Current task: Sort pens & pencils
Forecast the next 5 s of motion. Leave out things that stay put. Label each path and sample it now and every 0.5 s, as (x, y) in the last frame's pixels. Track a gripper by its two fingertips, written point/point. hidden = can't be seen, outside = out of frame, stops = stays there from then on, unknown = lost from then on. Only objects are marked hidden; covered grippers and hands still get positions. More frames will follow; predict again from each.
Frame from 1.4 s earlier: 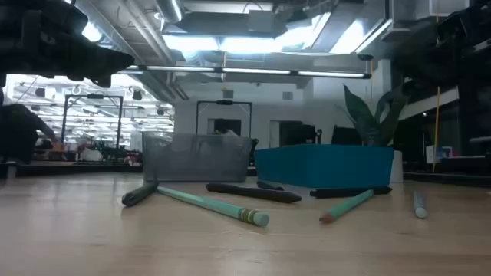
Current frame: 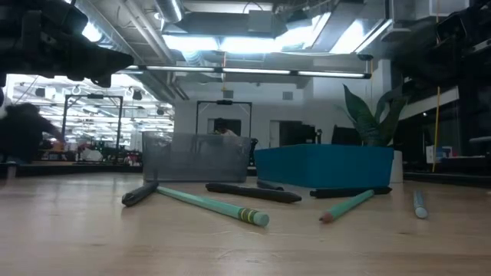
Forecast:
robot's left gripper: (132, 61)/(132, 61) (132, 61)/(132, 61) (133, 62)/(131, 60) (132, 61)/(132, 61) (132, 61)/(132, 61) (133, 62)/(131, 60) (134, 60)/(132, 58) (130, 41)/(130, 41) (144, 42)/(144, 42) (200, 76)/(200, 76) (199, 87)/(199, 87)
robot's right gripper: (394, 65)/(393, 66) (394, 65)/(393, 66) (394, 65)/(393, 66) (394, 65)/(393, 66) (394, 65)/(393, 66) (394, 65)/(393, 66) (395, 61)/(393, 62) (389, 65)/(388, 66) (390, 47)/(389, 48) (366, 56)/(365, 57) (386, 89)/(386, 91)

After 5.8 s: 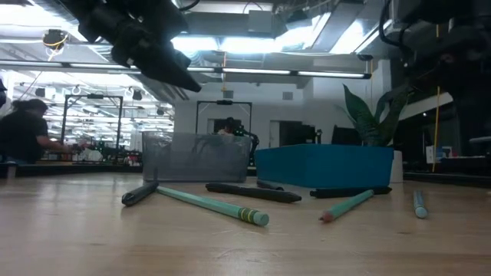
green pencil: hidden hidden hidden hidden hidden hidden (489, 193) (487, 195) (484, 185) (473, 161) (427, 114)
robot's right gripper: (473, 142)/(474, 142) outside outside outside outside outside outside outside outside outside (406, 117)/(408, 117)

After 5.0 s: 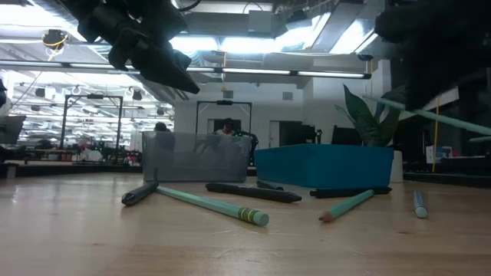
green pencil: (427, 114) (379, 92) (365, 88) (351, 83) (337, 84) (324, 105) (325, 130) hidden hidden hidden hidden
robot's right gripper: (406, 117)/(408, 117) (368, 89)/(370, 89) (361, 78)/(363, 78) (353, 75)/(355, 74) (321, 80)/(322, 80) (314, 102)/(316, 103) (315, 130)/(316, 131) (315, 154)/(316, 155) (312, 165)/(313, 165) (309, 164)/(312, 165) (301, 139)/(303, 140)

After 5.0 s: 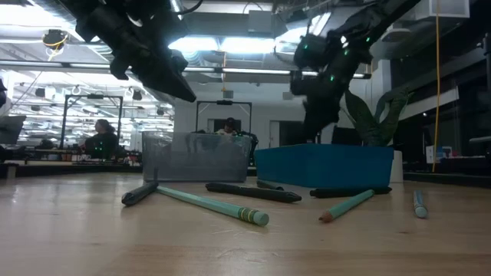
light blue pencil: (420, 204) (420, 204) (420, 204) (420, 204) (420, 204) (420, 204) (421, 204) (427, 203) (424, 202) (419, 199) (401, 180)
robot's left gripper: (194, 100)/(193, 100) (197, 97)/(196, 97) (196, 94)/(195, 94) (191, 87)/(191, 87) stops
robot's right gripper: (301, 139)/(303, 140) (311, 94)/(311, 96) (339, 85)/(335, 89) (365, 112)/(359, 113) (395, 157)/(379, 156) (427, 174)/(404, 171) (434, 215)/(410, 207) (437, 221)/(415, 214) (437, 222)/(431, 221) (433, 222)/(427, 220) (407, 193)/(402, 192)

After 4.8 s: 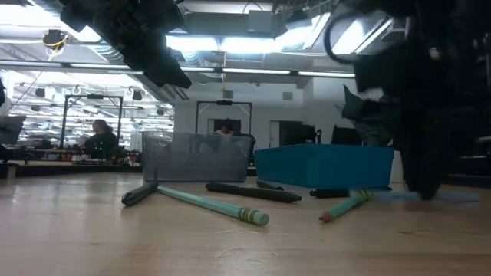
light blue pencil: (414, 196) (381, 156) (347, 104) (342, 75) (337, 46) (333, 37) (330, 58) (327, 80) (328, 93) (330, 103) (329, 121)
robot's right gripper: (417, 206)/(413, 205) (382, 166)/(379, 166) (350, 113)/(348, 112) (335, 83)/(333, 83) (333, 50)/(332, 50) (332, 45)/(332, 46) (328, 64)/(328, 64) (323, 79)/(323, 79) (324, 92)/(324, 92) (329, 102)/(329, 103) (323, 121)/(323, 122)

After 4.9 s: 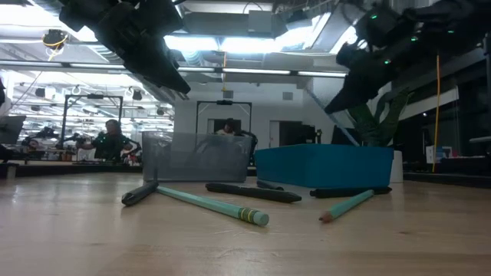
light blue pencil: (332, 117) (318, 135) hidden hidden hidden hidden hidden hidden hidden hidden hidden
robot's right gripper: (325, 116)/(325, 116) (316, 139)/(316, 139) (311, 157)/(311, 158) (311, 157)/(311, 158) (300, 126)/(300, 128) (291, 85)/(290, 89) (301, 41)/(297, 48) (320, 69)/(313, 75) (337, 126)/(324, 126) (352, 170)/(334, 166) (355, 175)/(333, 169)

